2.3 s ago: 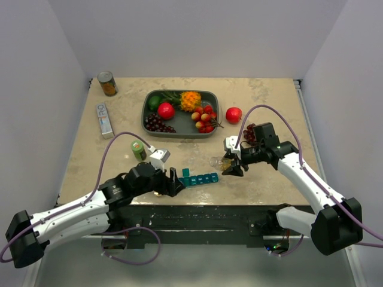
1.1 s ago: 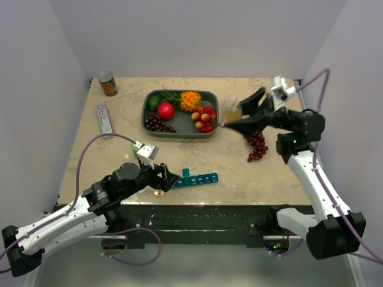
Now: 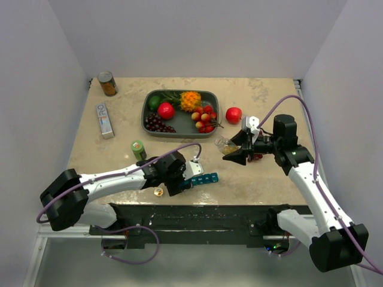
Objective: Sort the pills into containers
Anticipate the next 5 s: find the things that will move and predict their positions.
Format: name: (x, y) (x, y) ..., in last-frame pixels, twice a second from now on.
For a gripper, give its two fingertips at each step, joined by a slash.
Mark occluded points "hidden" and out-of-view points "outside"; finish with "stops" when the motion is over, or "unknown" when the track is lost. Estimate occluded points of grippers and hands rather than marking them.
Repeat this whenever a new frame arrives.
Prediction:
clear pill bottle: (227, 146) (228, 145) (228, 143) (229, 143) (227, 147) (220, 160) (215, 166) (212, 169) hidden hidden hidden
teal pill organizer: (195, 180) (195, 180) (207, 170) (210, 167) (207, 171) (204, 174) stops
robot's left gripper: (174, 170)/(180, 188) (178, 172)/(182, 186) (191, 172)/(197, 179) (194, 173)/(203, 178) (184, 161)/(198, 170) (152, 147)/(171, 158) (149, 146)/(168, 159) (149, 146)/(168, 159) (148, 145)/(167, 159) (148, 145)/(167, 158) (136, 142)/(158, 152)
robot's right gripper: (223, 156)/(224, 145) (224, 155)/(225, 144) (225, 153)/(227, 142) (226, 152)/(229, 142) (227, 156)/(229, 146) (221, 168)/(221, 158) (221, 174)/(220, 163) (220, 178)/(219, 168) (220, 176)/(218, 166) stops

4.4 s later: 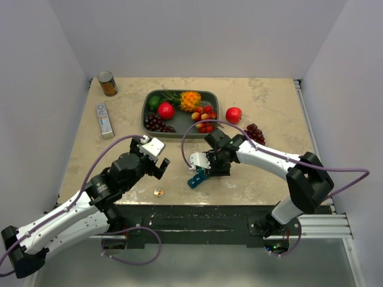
robot's left gripper: (148, 145)/(167, 159) (138, 142)/(159, 153) (133, 142)/(155, 151) stops

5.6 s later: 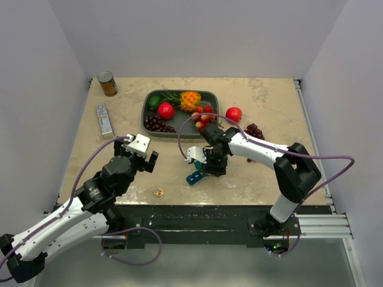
clear pill bottle: hidden (209, 166) (213, 155) (217, 154) (217, 154) (217, 153) (218, 153) (219, 156) (219, 157) stops
robot's left gripper: (131, 141)/(154, 150) (132, 141)/(155, 151) (146, 149)/(166, 155) (150, 184)/(170, 182) (150, 190)/(165, 189) (154, 191)/(165, 190) (157, 190)/(166, 190) (175, 177)/(183, 178) (198, 158)/(204, 159) (206, 154)/(211, 156) (209, 154)/(214, 156)
robot's right gripper: (217, 175)/(216, 165) (216, 173)/(216, 162) (215, 163)/(214, 152) (216, 163)/(215, 151) (216, 163)/(215, 151) (216, 163)/(216, 151) (216, 163)/(216, 151) (218, 164)/(217, 152) (220, 165)/(219, 153) stops

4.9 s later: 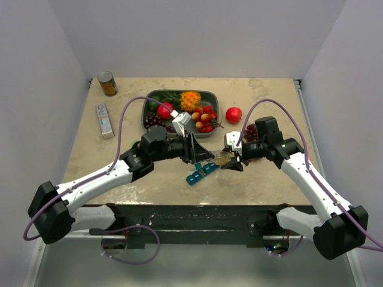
robot's left gripper: (209, 154)/(214, 156) (207, 152)/(213, 153) (209, 152)/(214, 154) (212, 154)/(217, 157) (211, 151)/(215, 162) (207, 139)/(215, 159) (200, 137)/(211, 151) (205, 152)/(218, 162) (201, 153)/(214, 162) (181, 157)/(195, 164) (196, 149)/(206, 159)

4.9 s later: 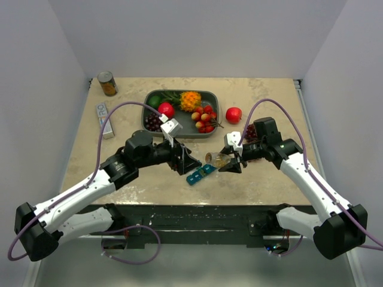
robot's left gripper: (191, 152)/(201, 163) (205, 155)/(214, 165) (209, 156)/(216, 162) (210, 155)/(216, 160) (211, 157)/(217, 162) (211, 158)/(216, 167) (202, 155)/(211, 167) (197, 158)/(204, 171) (204, 149)/(214, 162) (211, 155)/(216, 161) (213, 153)/(214, 165)

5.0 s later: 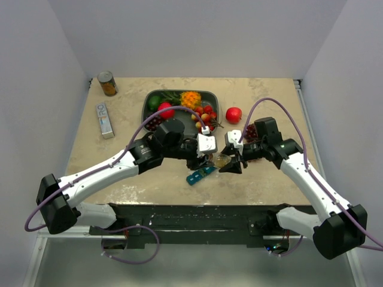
robot's left gripper: (213, 152)/(214, 165) (204, 146)/(208, 171) (197, 149)/(211, 156) (207, 156)/(216, 158) (210, 156)/(214, 164) (208, 146)/(211, 170) (198, 139)/(211, 150) (205, 149)/(218, 153) (210, 154)/(216, 158) (212, 152)/(213, 163) (205, 134)/(213, 159)

